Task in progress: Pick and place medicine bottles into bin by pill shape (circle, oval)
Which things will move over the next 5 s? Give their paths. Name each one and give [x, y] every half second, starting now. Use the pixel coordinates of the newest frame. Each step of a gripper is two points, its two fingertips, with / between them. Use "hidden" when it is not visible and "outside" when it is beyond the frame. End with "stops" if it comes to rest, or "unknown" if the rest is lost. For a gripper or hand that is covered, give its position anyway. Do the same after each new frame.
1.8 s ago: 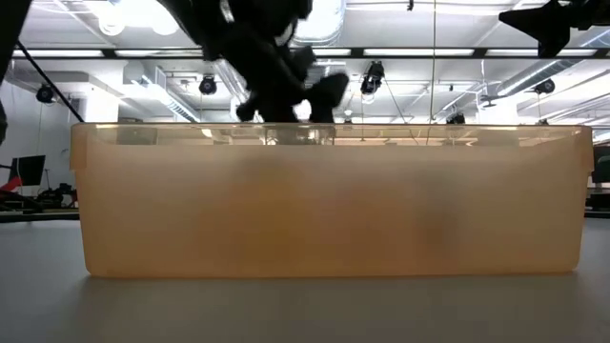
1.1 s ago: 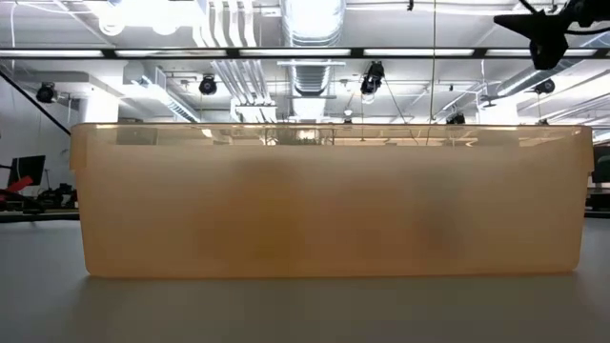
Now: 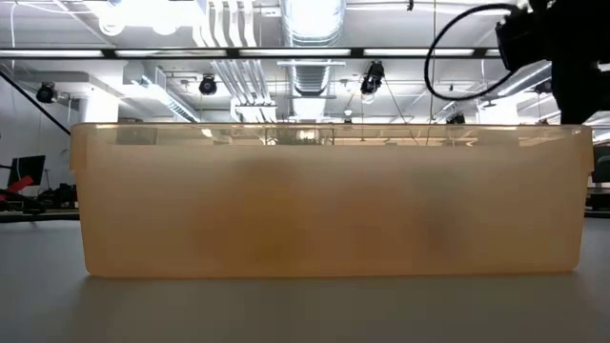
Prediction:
robot's left gripper: outside outside outside outside outside outside outside outside outside outside [278, 11]/[270, 2]
robot's right gripper: [555, 85]/[563, 120] outside outside outside outside outside outside outside [539, 80]/[541, 88] [448, 60]/[450, 69] [399, 77]/[403, 86]

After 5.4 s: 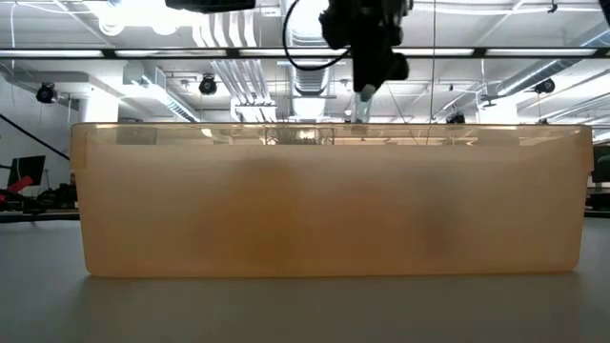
clear medicine bottle: [363, 110] [327, 126] [309, 137] [307, 157] hidden hidden hidden hidden hidden hidden hidden
robot's left gripper: [255, 3]/outside [239, 6]/[236, 2] [238, 9]/[234, 6] [234, 9]/[230, 6] [232, 8]/[228, 5] [232, 7]/[229, 4] [232, 7]/[229, 4] [232, 7]/[229, 4] [233, 5]/[229, 2] [233, 9]/[229, 6] [230, 32]/[231, 33]
robot's right gripper: [358, 95]/[362, 103] [321, 112]/[326, 118] [305, 124]/[309, 129] [284, 121]/[288, 128] [306, 167]/[310, 171] [318, 177]/[323, 180] [336, 187]/[340, 189] [339, 191]/[344, 193] [340, 183]/[347, 186] [340, 123]/[345, 128] [362, 60]/[362, 70]

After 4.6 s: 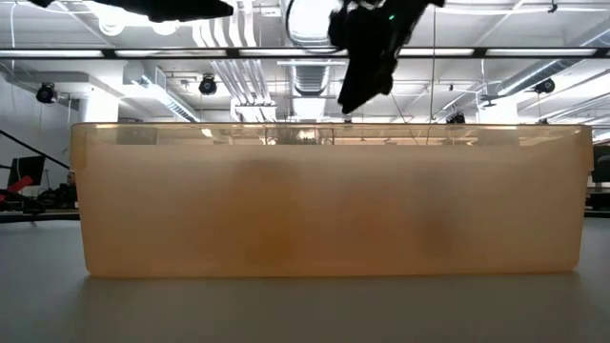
robot's left gripper: [233, 10]/[229, 8] [229, 40]/[230, 41] [203, 60]/[199, 59] [178, 52]/[178, 52] [157, 49]/[157, 49] [145, 46]/[145, 46] [146, 52]/[146, 52] [149, 65]/[149, 65] [155, 92]/[155, 92] stops
robot's right gripper: [339, 107]/[343, 114] [372, 53]/[371, 62] [418, 45]/[414, 52] [432, 49]/[432, 49] [439, 48]/[439, 48] [458, 39]/[458, 39] [481, 39]/[481, 39] [479, 71]/[479, 71] [477, 100]/[477, 100] stops

